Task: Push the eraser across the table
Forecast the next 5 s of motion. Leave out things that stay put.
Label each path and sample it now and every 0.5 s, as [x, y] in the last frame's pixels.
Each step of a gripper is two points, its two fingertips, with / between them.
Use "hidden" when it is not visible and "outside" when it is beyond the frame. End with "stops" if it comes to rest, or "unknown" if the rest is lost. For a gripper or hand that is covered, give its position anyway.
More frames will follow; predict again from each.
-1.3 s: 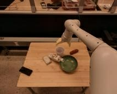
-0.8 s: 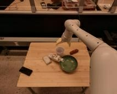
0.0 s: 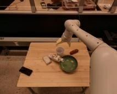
robot's right gripper: [67, 46]/[56, 46] [67, 46]/[56, 46] [55, 41]/[44, 44] [46, 43]/[36, 49] [40, 39]/[31, 47] [21, 46]/[16, 53] [14, 57]/[13, 58] [13, 66]/[12, 67] [13, 67]/[13, 68] [15, 67]/[14, 68] [16, 68]/[16, 68]

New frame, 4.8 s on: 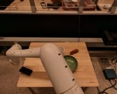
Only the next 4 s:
black rectangular eraser: [26, 71] [26, 71] [28, 72] [29, 73] [30, 75] [31, 76] [32, 79] [33, 84] [34, 91]
robot's right gripper: [16, 68]/[15, 68] [18, 68]/[18, 68] [23, 67]/[22, 68] [26, 67]/[25, 67] [27, 68]/[26, 69] [29, 69]/[29, 70] [30, 71]/[30, 71] [31, 75]/[30, 75] [33, 85]/[33, 86]

